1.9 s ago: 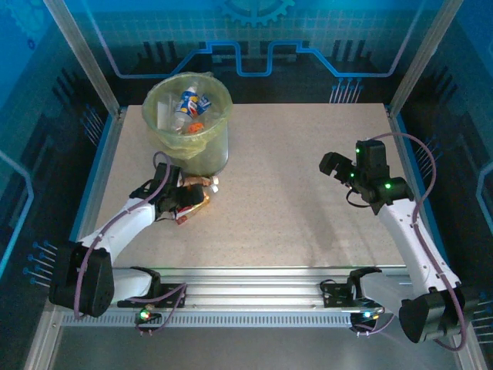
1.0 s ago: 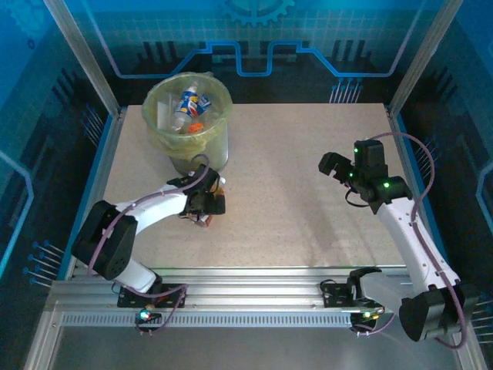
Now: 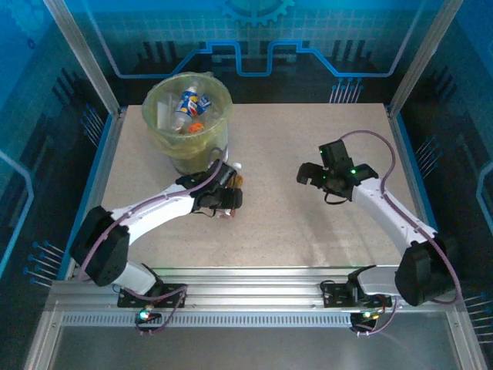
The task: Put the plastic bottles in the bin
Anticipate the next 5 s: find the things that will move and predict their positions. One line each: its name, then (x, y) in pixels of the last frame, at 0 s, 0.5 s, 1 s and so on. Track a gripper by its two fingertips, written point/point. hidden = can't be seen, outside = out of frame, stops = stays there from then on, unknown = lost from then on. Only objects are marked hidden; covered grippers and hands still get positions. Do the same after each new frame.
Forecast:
amber tea bottle with red label: (230, 192) (236, 116) (204, 79) (198, 102) (200, 109) stops
robot's left gripper: (219, 198)/(236, 199) (226, 132)/(245, 135) (192, 87)/(211, 92) (185, 106)/(207, 112) (187, 105)/(208, 111) (190, 113)/(207, 117) (183, 117)/(210, 121) (154, 134)/(185, 131) (130, 194)/(155, 178) (148, 196)/(169, 181) (157, 181)/(180, 173)
robot's right gripper: (304, 176)/(331, 184) (289, 176)/(316, 180) (282, 176)/(310, 180) (282, 175)/(309, 178) (281, 174)/(309, 177) (280, 174)/(308, 177) (280, 174)/(307, 176) (282, 170)/(310, 173) (288, 165)/(316, 169) stops

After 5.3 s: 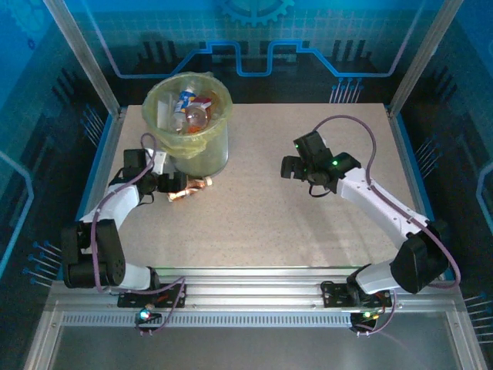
brown bottle with cream cap: (187, 188) (188, 188) (191, 191) (193, 193) (200, 197) (197, 174) (185, 134) (173, 93) (167, 92) (163, 101) (161, 104)
robot's left gripper: (159, 178)/(183, 180) (164, 182)/(187, 188) (170, 193)/(192, 200) (173, 202)/(188, 207) (180, 207)/(193, 212) (189, 201)/(201, 208) (217, 167)/(228, 177) (165, 114)/(183, 116) (150, 118)/(167, 117) (149, 118)/(174, 115) (145, 112)/(174, 109)
robot's right gripper: (289, 168)/(318, 172) (289, 169)/(318, 173) (290, 169)/(318, 173) (289, 169)/(318, 173) (290, 168)/(319, 173) (293, 166)/(322, 170) (298, 164)/(327, 169) (301, 163)/(330, 169) stops

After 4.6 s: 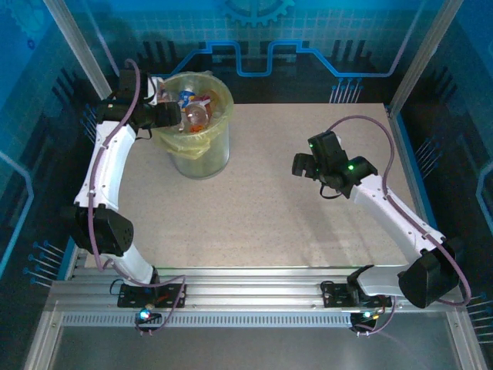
robot's left gripper: (149, 118)/(174, 115) (143, 110)/(173, 106) (141, 98)/(169, 92) (151, 99)/(171, 94) (157, 96)/(173, 93) (162, 92)/(182, 90) (147, 82)/(176, 80) (119, 133)/(151, 125) (129, 182)/(157, 173) (136, 189)/(163, 182) (148, 185)/(174, 181)
robot's right gripper: (301, 164)/(330, 170) (301, 165)/(331, 171) (302, 165)/(331, 170) (303, 166)/(332, 172) (303, 165)/(332, 171) (303, 165)/(332, 171) (308, 163)/(337, 169) (337, 159)/(369, 168) (336, 170)/(367, 174) (335, 176)/(365, 178) (339, 171)/(367, 174)

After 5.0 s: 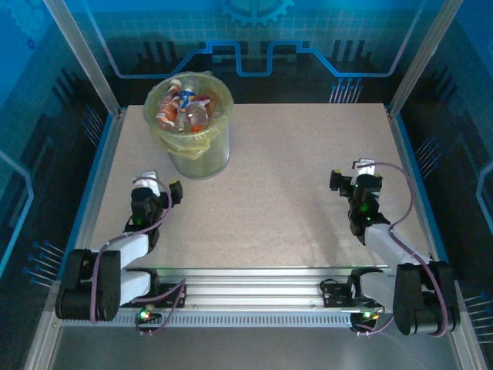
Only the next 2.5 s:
robot's left gripper: (148, 186)/(174, 181) (156, 180)/(181, 177) (161, 172)/(186, 171) stops
robot's right gripper: (339, 171)/(368, 174) (333, 169)/(361, 170) (324, 175)/(349, 173) (314, 176)/(338, 170) stops

